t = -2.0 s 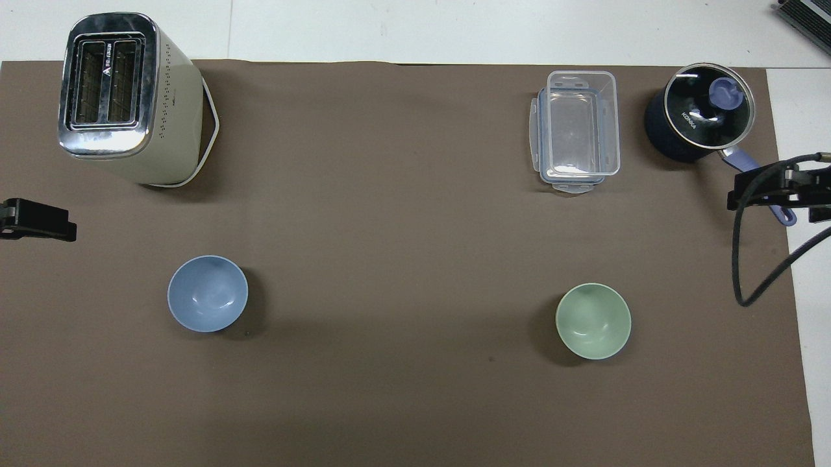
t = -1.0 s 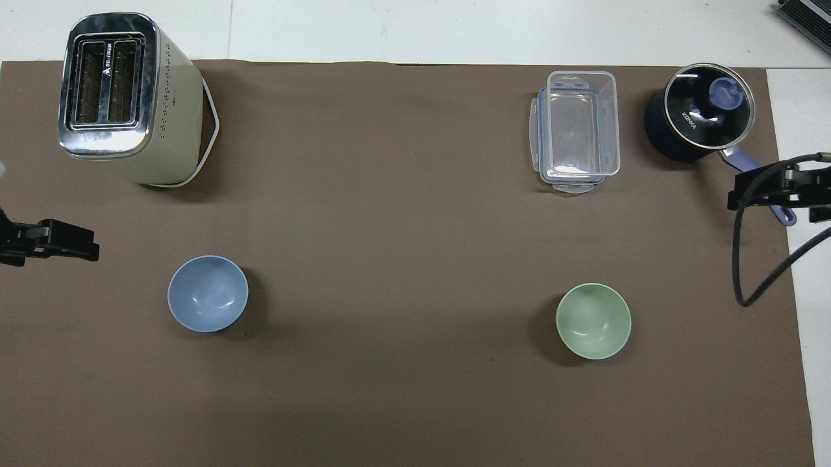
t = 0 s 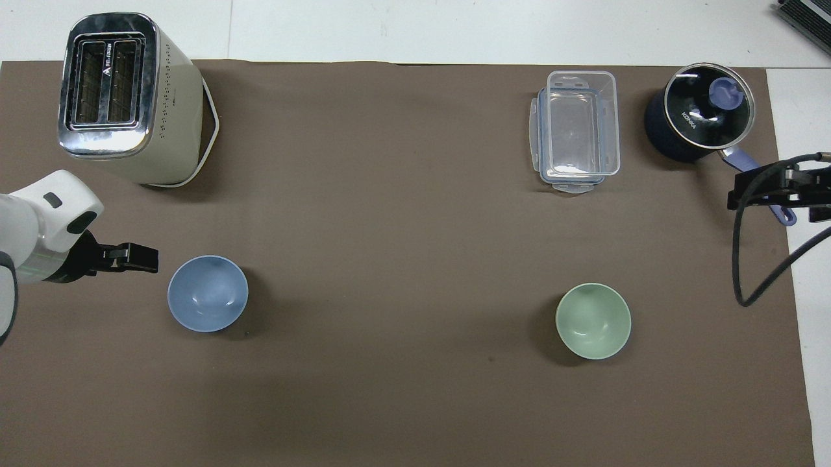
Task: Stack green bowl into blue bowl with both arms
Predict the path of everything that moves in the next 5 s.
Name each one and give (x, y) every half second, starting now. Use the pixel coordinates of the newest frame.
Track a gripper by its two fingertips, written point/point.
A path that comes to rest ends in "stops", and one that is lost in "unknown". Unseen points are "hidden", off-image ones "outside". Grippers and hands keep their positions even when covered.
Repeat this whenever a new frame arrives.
blue bowl: (208, 293) (208, 293) (208, 293) (211, 293) (221, 289) (205, 274) (205, 268) (250, 276) (335, 296) (388, 323) (384, 328)
robot's left gripper: (150, 264)/(92, 268) (181, 279)/(128, 281) (206, 296)/(157, 298) (211, 298)/(179, 301) (197, 291)/(190, 291) (175, 276)/(169, 277) (166, 270)/(160, 271) (218, 277)/(213, 278) (305, 296)/(299, 296) (358, 320)/(352, 320) (372, 325)/(345, 324)

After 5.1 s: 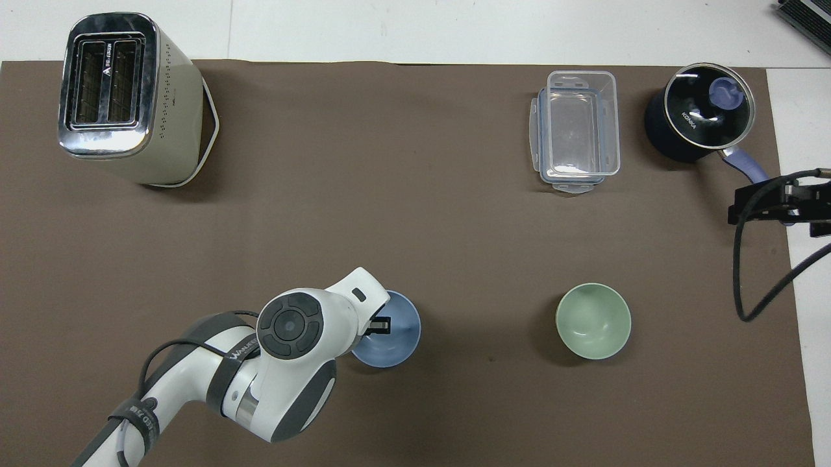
green bowl: (593, 320) (593, 320) (593, 320) (593, 320) (593, 320) (593, 320) (593, 320) (590, 318) (580, 310) (515, 309) (435, 322)
robot's left gripper: (373, 322)/(342, 322) (345, 276)/(296, 282) (254, 233)/(203, 239) (151, 216)/(92, 218) (86, 213)/(15, 208) stops
robot's right gripper: (812, 227)/(734, 216) (818, 228)/(740, 215) (817, 229)/(739, 216) (784, 247)/(712, 236) (710, 276)/(652, 268) (656, 308)/(606, 302) (642, 315)/(598, 310) (627, 317)/(603, 316) (619, 314)/(616, 314) (556, 306)/(553, 306) (467, 322)/(465, 322)

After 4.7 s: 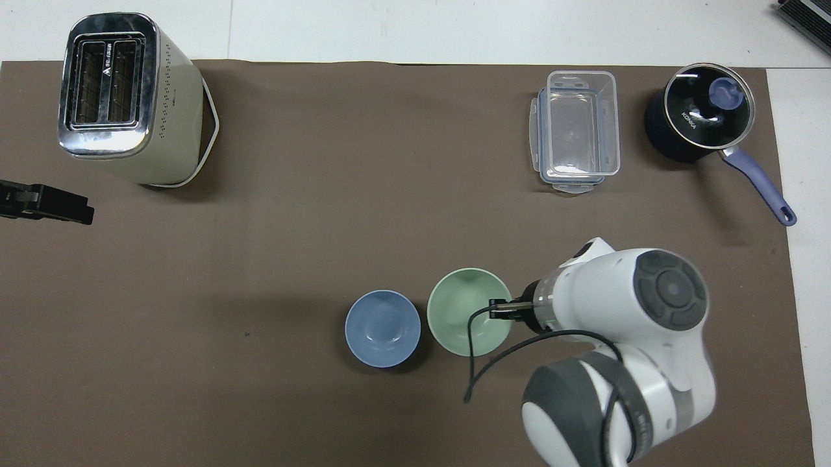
green bowl: (470, 311) (409, 331) (393, 334) (382, 335) stops
robot's right gripper: (511, 312)/(508, 312) (446, 328)/(443, 328) (421, 334)/(419, 334) (421, 335)/(419, 335) (415, 331)/(413, 331) (415, 328)/(412, 328) (414, 328)/(412, 329) (416, 328)/(414, 328) (422, 327)/(413, 328) (451, 310)/(426, 310) (582, 264)/(538, 257)

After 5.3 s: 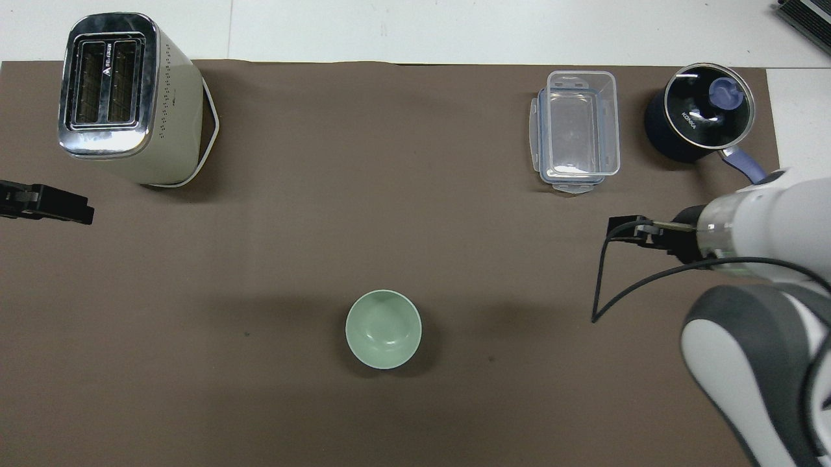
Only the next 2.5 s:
robot's right gripper: (667, 247)/(611, 234) (801, 236)/(728, 224) (810, 227)/(730, 218) (798, 230)/(719, 221) (790, 237)/(712, 228) (789, 242)/(711, 232)

